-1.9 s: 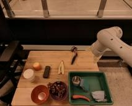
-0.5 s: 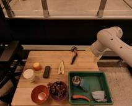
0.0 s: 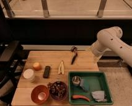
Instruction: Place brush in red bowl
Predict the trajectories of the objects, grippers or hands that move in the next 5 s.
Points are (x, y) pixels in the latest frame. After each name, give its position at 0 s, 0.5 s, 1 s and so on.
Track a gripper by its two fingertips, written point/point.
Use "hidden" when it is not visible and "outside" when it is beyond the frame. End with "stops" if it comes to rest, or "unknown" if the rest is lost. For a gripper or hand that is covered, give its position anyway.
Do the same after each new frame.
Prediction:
robot's right gripper: (95, 63)/(87, 52) (95, 63)/(87, 51) (88, 58)/(83, 46) (86, 59)/(85, 48) (86, 59)/(85, 48) (82, 57)/(85, 48) (79, 55)/(86, 48) (79, 56)/(86, 48) (77, 53)/(86, 49) (77, 52)/(87, 50) (77, 52)/(87, 50)

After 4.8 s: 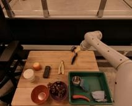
dish brush with black handle: (75, 55) (75, 55) (75, 55) (75, 55) (75, 55) (74, 55) (73, 56) (73, 55) (72, 53) (71, 58) (70, 62)
robot's right gripper: (77, 52)/(87, 50) (76, 52)/(86, 50) (73, 53)/(83, 51) (71, 54)/(80, 53) (70, 56)/(79, 55) (73, 57)/(77, 56) (75, 57)/(76, 57) (75, 56)/(76, 55) (75, 53)/(75, 53) (73, 59)/(73, 59) (72, 61)/(73, 61)

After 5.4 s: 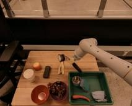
dish brush with black handle: (69, 62) (61, 66) (54, 70) (54, 71) (49, 73) (44, 75) (42, 77) (41, 80) (41, 84) (41, 86) (41, 88)
robot's right gripper: (72, 61)/(72, 61) (63, 64)/(63, 63) (57, 68)/(57, 67) (57, 68)/(57, 68) (50, 71)/(50, 70) (46, 73)/(46, 72) (45, 73)/(44, 72) (43, 77)/(43, 76) (43, 82)/(42, 81) (42, 85)/(41, 83) (45, 90)/(40, 80)

